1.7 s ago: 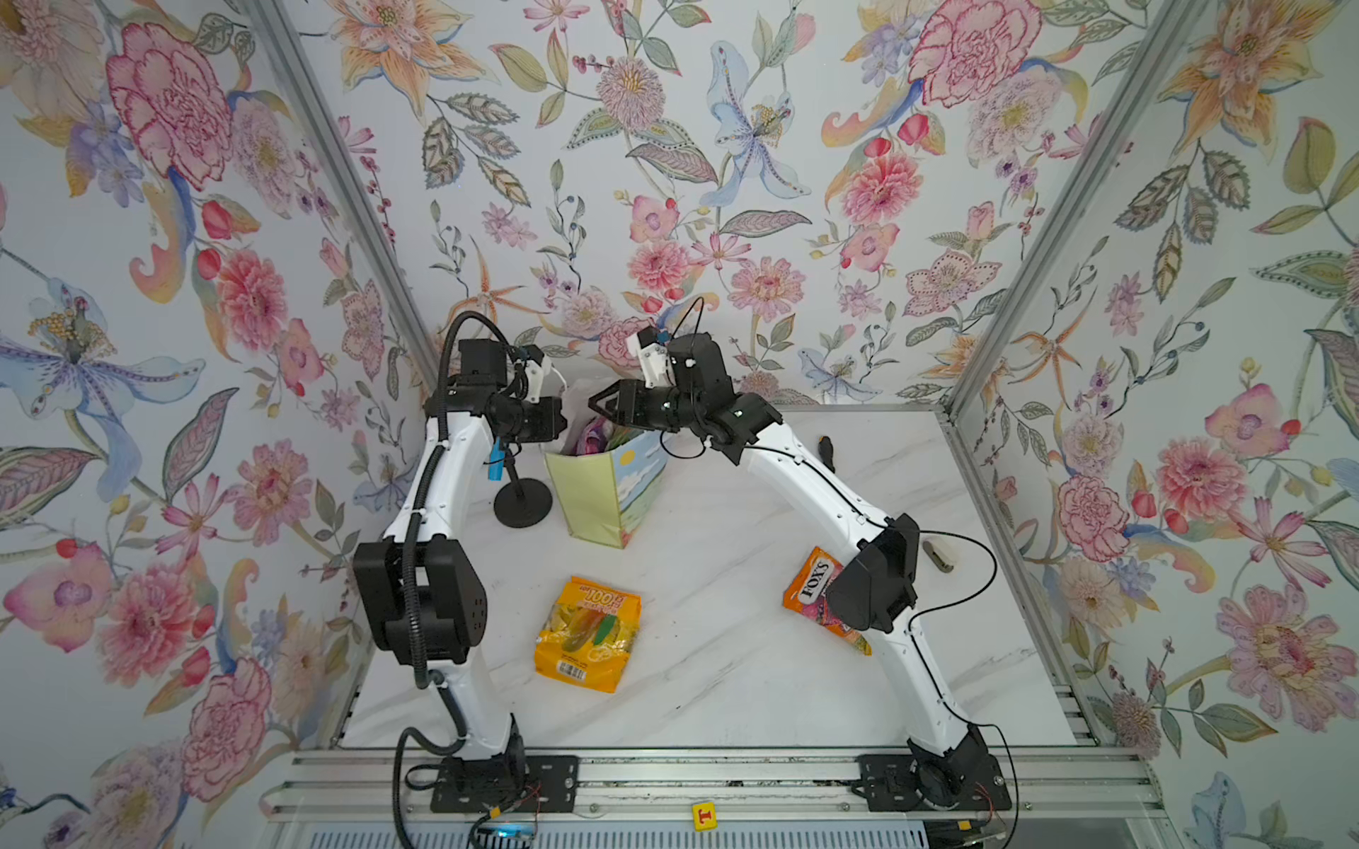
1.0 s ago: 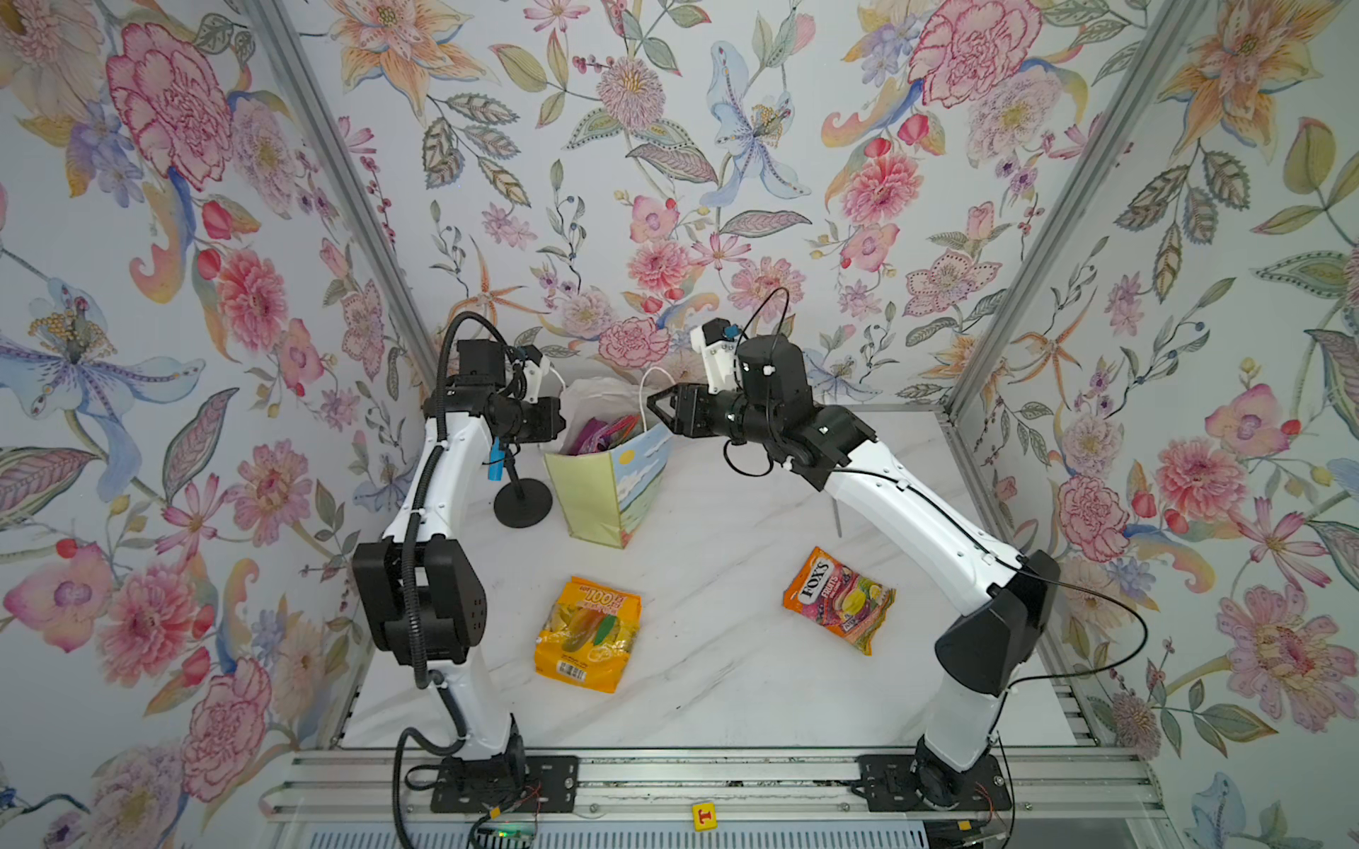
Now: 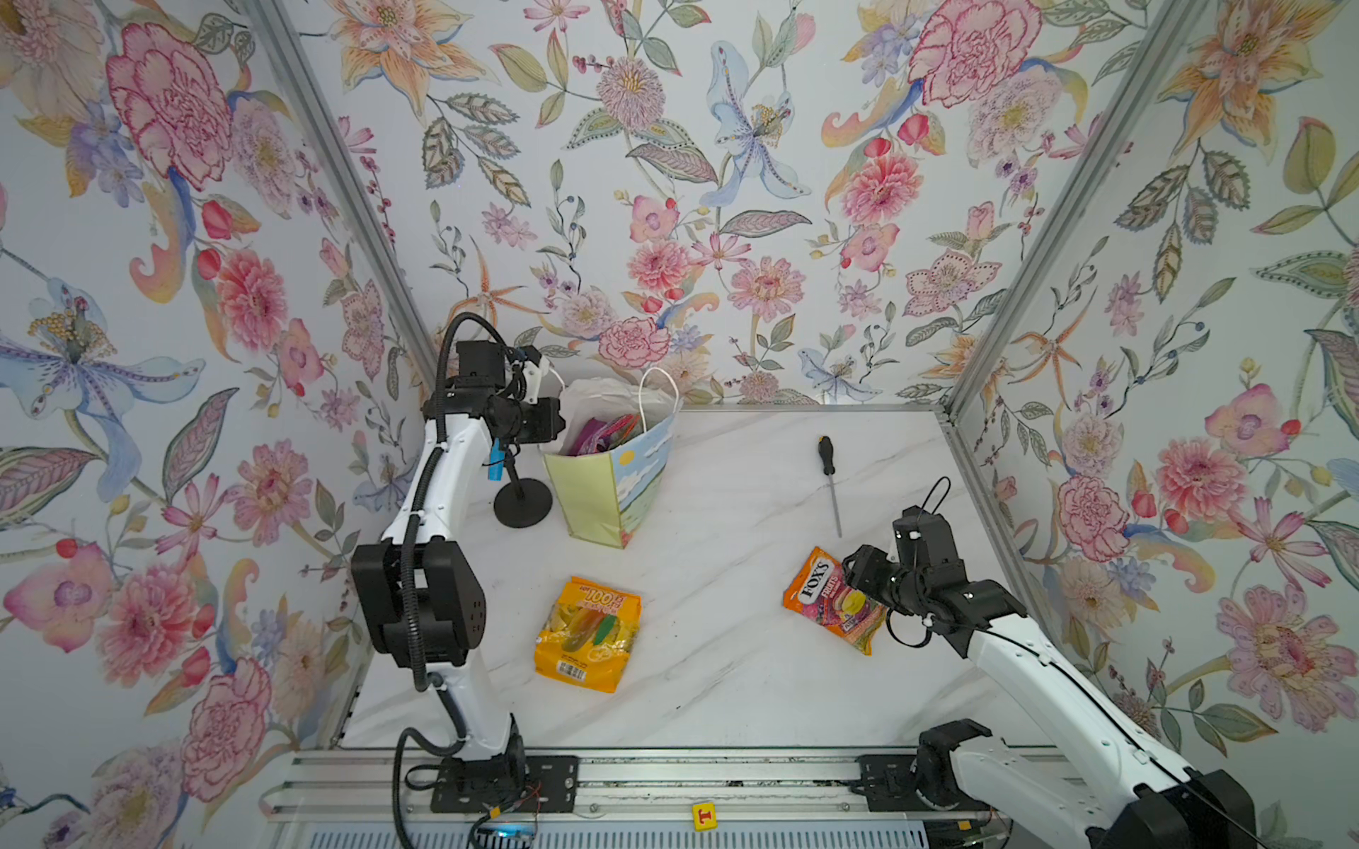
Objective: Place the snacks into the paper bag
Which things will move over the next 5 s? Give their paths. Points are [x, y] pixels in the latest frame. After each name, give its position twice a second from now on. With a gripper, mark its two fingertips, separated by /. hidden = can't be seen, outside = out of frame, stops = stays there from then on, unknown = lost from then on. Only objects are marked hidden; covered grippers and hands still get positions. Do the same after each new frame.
orange and pink Fox's candy packet: [839, 599] [839, 599] [839, 599] [830, 593] [811, 550] [788, 497] [750, 445] [648, 397] [625, 398] [602, 399] [588, 424]
robot's right gripper: [844, 563]/[871, 577] [869, 608]/[901, 630] [871, 628]/[883, 641] [858, 620]/[863, 627] [866, 579]/[867, 580] [829, 502]/[830, 502] [746, 403]/[747, 403] [639, 352]/[640, 352] [590, 359]/[591, 359] [595, 364]/[596, 364] [588, 398]/[589, 398]

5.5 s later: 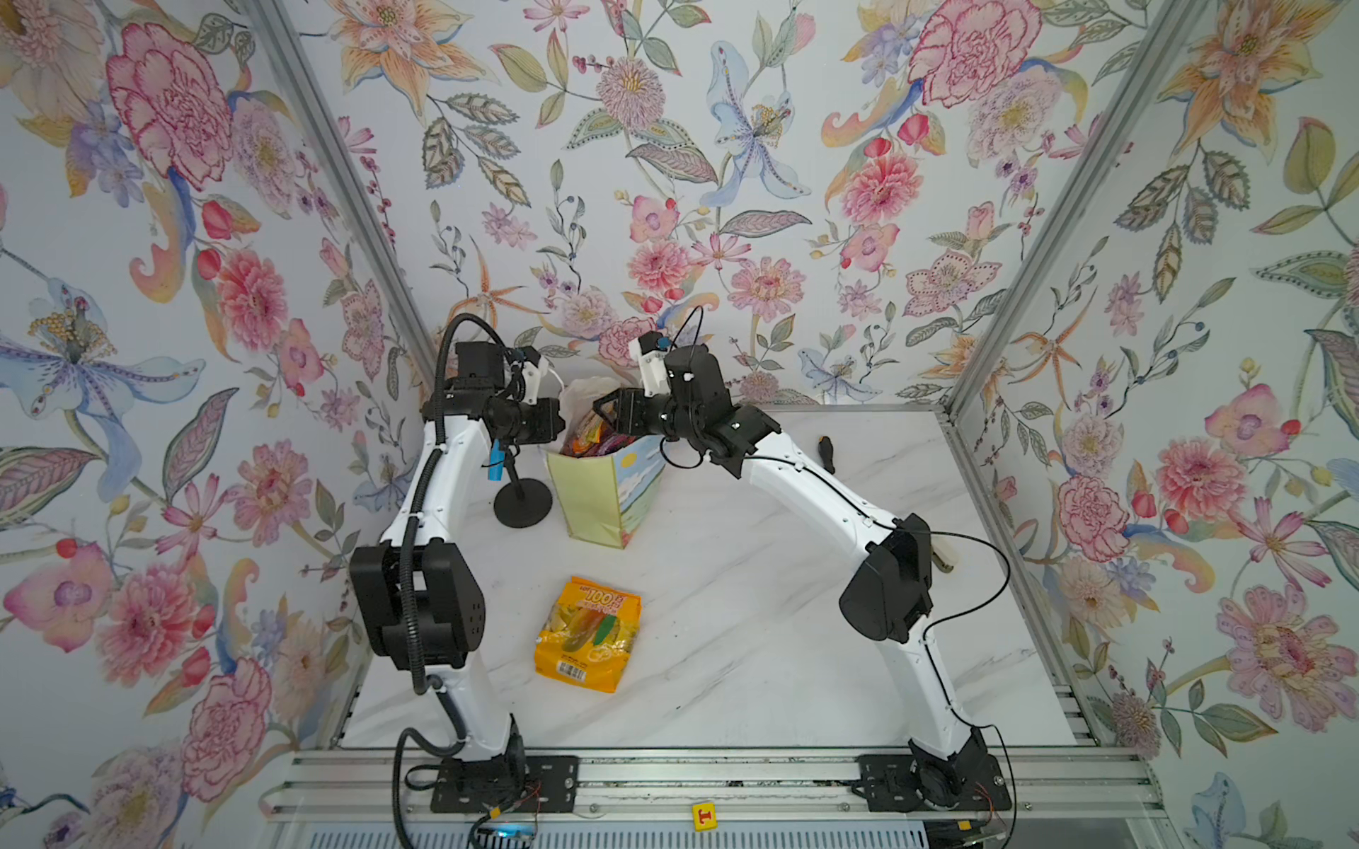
yellow snack packet: [588, 633] [588, 633] [588, 633] [588, 633] [588, 633] [588, 633] [588, 633] [588, 633] [600, 615] [631, 571] [619, 521]
robot's right gripper: [594, 404]/[613, 404] [587, 371]/[608, 370] [584, 417]/[604, 417] [596, 403]/[617, 402] [655, 492]/[676, 485] [655, 589]/[676, 582] [625, 605]/[644, 599] [622, 610]/[641, 604] [620, 603]/[621, 603] [627, 569]/[628, 569] [627, 514]/[628, 513]

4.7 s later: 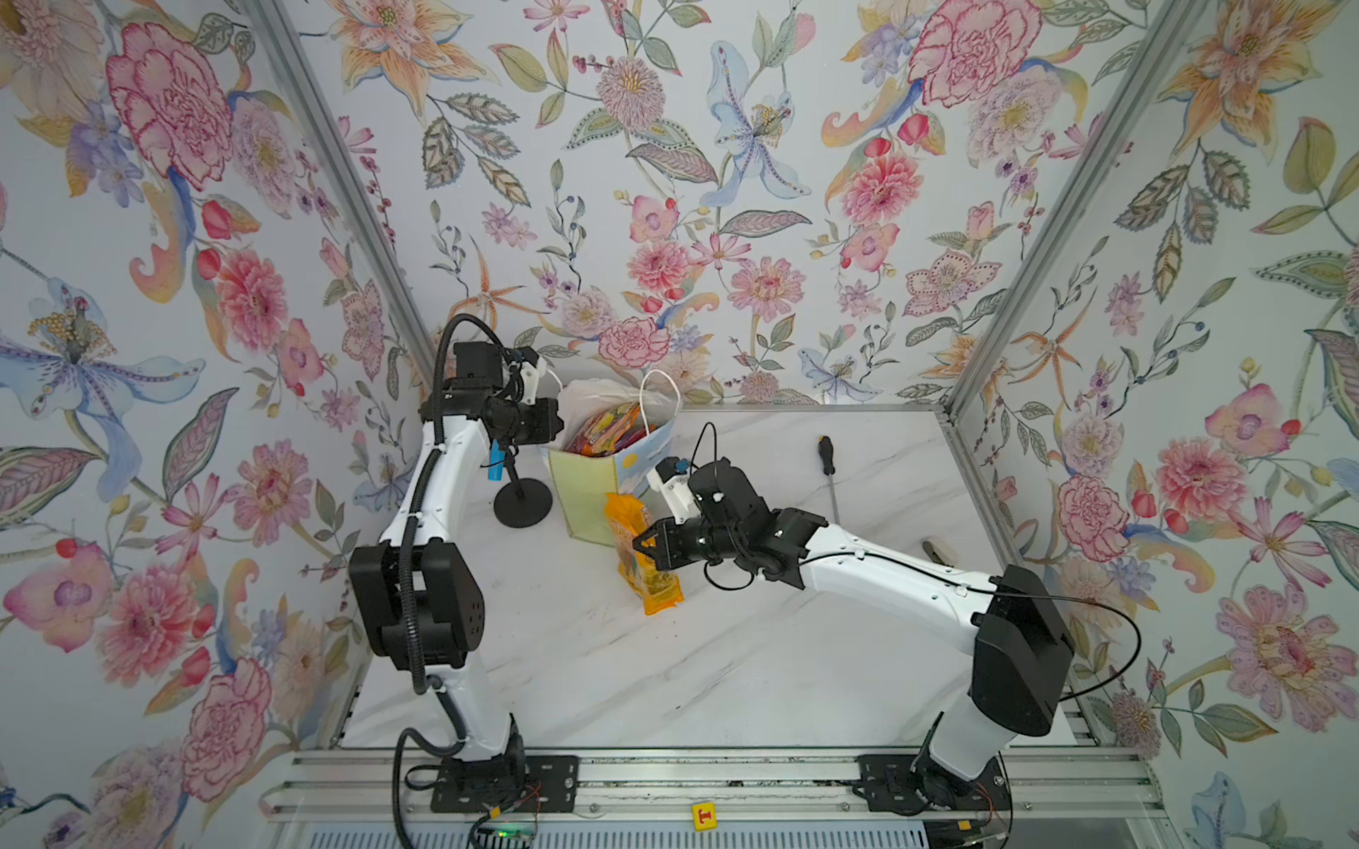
yellow snack packet: [643, 554] [603, 499] [599, 424] [592, 395] [602, 391] [607, 388] [600, 393] [597, 403] [606, 403] [604, 406] [597, 410]
robot's right gripper: [633, 544]/[634, 544] [615, 477]/[617, 476] [583, 394]/[585, 393] [601, 358]/[603, 358] [614, 348]/[616, 348] [609, 354]/[610, 354] [596, 356]/[597, 356] [579, 382]/[601, 381] [607, 334]/[635, 333] [588, 385]/[606, 383] [593, 408]/[611, 406]

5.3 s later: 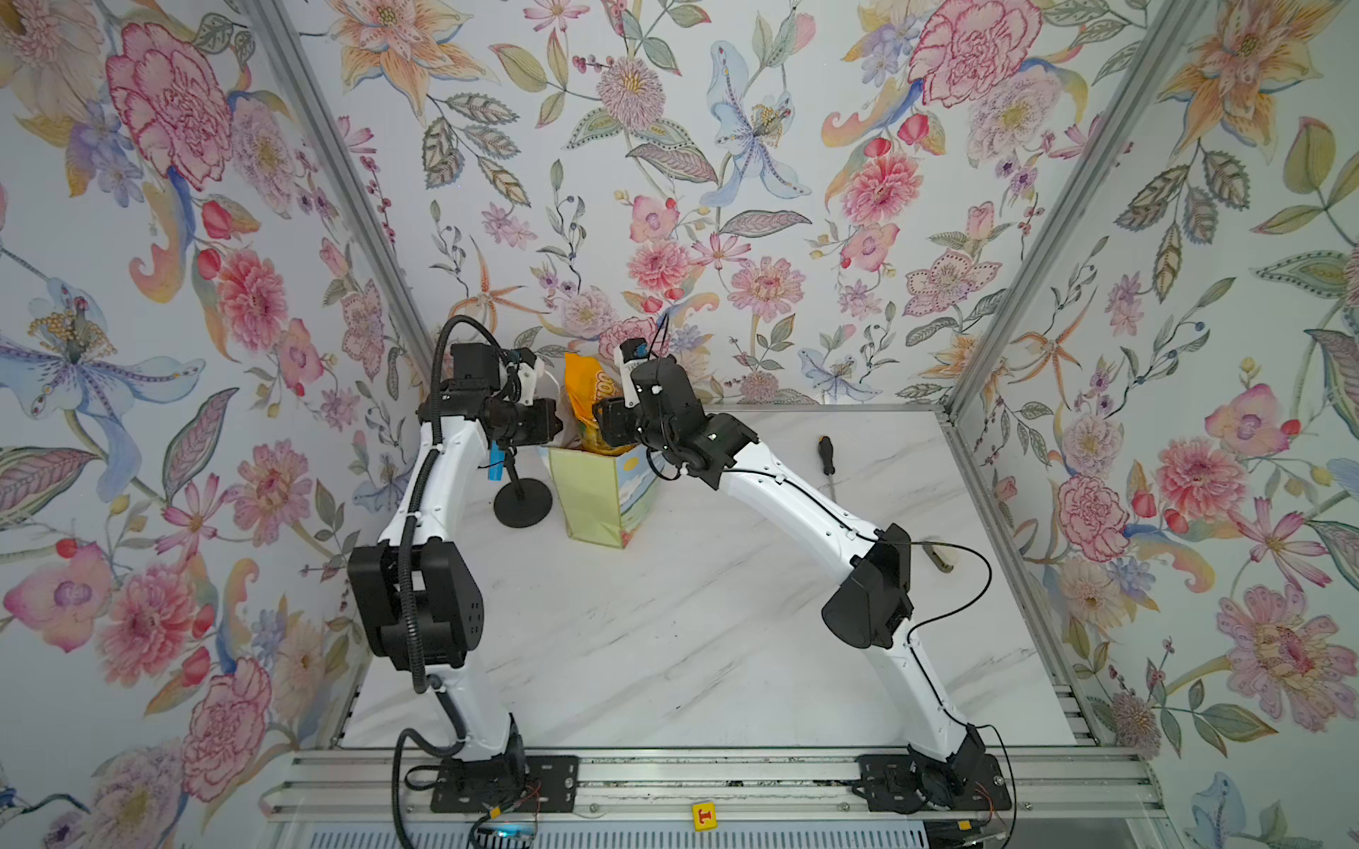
robot's left gripper: [560, 425]/[561, 425] [560, 425]/[561, 425] [560, 425]/[561, 425] [560, 425]/[561, 425] [553, 414]/[566, 413] [545, 408]/[572, 405] [538, 400]/[567, 397] [511, 384]/[544, 381] [484, 378]/[522, 374] [467, 400]/[503, 392] [459, 406]/[496, 397]
robot's right gripper: [592, 408]/[616, 404] [568, 415]/[598, 401] [585, 407]/[614, 397] [593, 409]/[612, 406] [593, 405]/[625, 402] [601, 341]/[643, 335] [610, 368]/[651, 362] [641, 373]/[683, 367] [686, 397]/[728, 395] [668, 416]/[702, 417] [644, 435]/[673, 436]

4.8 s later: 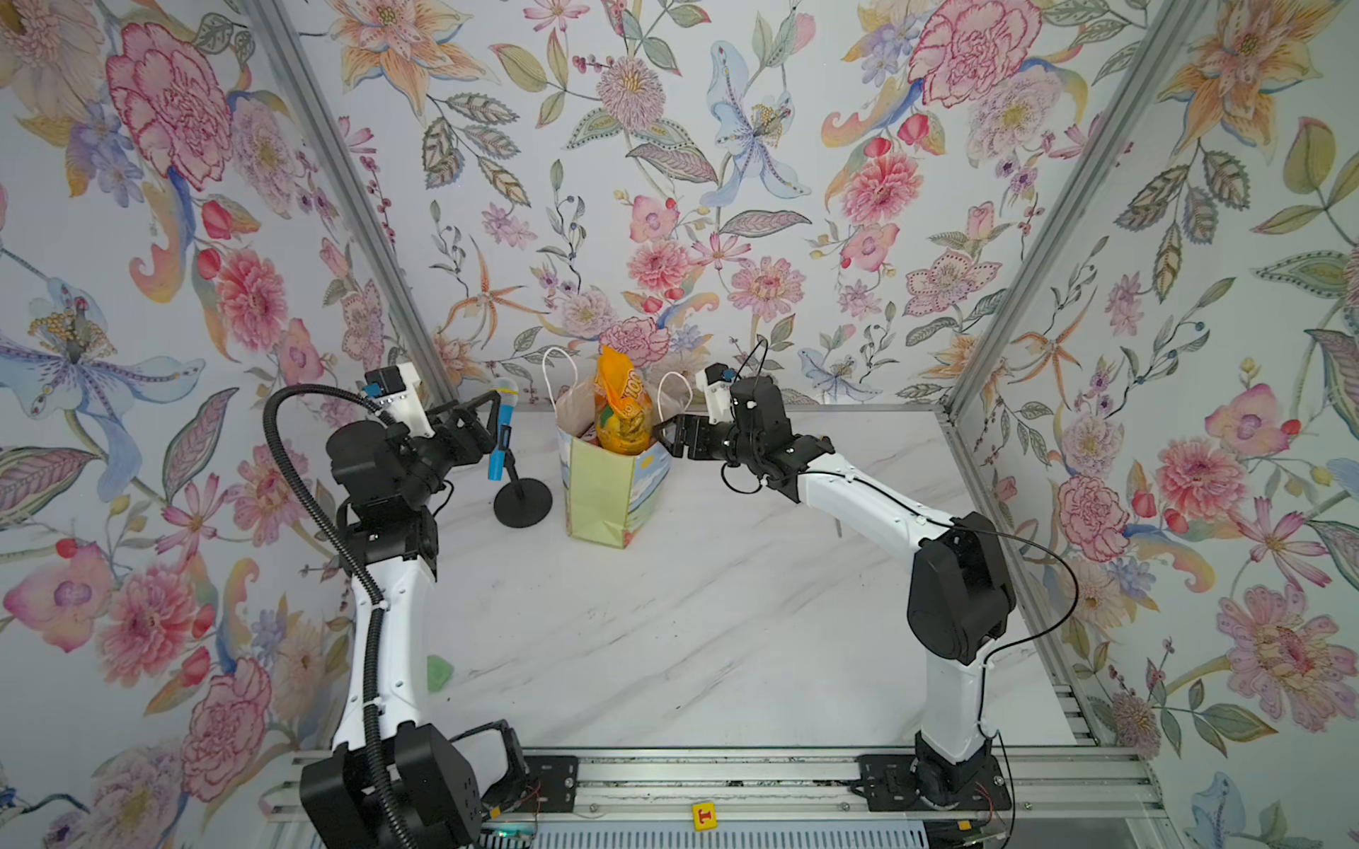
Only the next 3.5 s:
yellow snack packet: [620, 403] [604, 402] [592, 401] [598, 403] [613, 405] stops
robot's left gripper: [461, 402]/[497, 395] [457, 410]/[492, 400] [447, 413]/[482, 402] [444, 412]/[480, 402] [445, 414]/[480, 403] [444, 417]/[479, 405] [450, 489]/[505, 477] [454, 552]/[511, 538]
robot's right gripper: [653, 431]/[684, 432] [619, 434]/[646, 434] [596, 432]/[623, 431] [611, 433]/[640, 432] [634, 443]/[665, 443] [666, 445]/[701, 442] [818, 471]/[871, 472] [875, 528]/[932, 533]

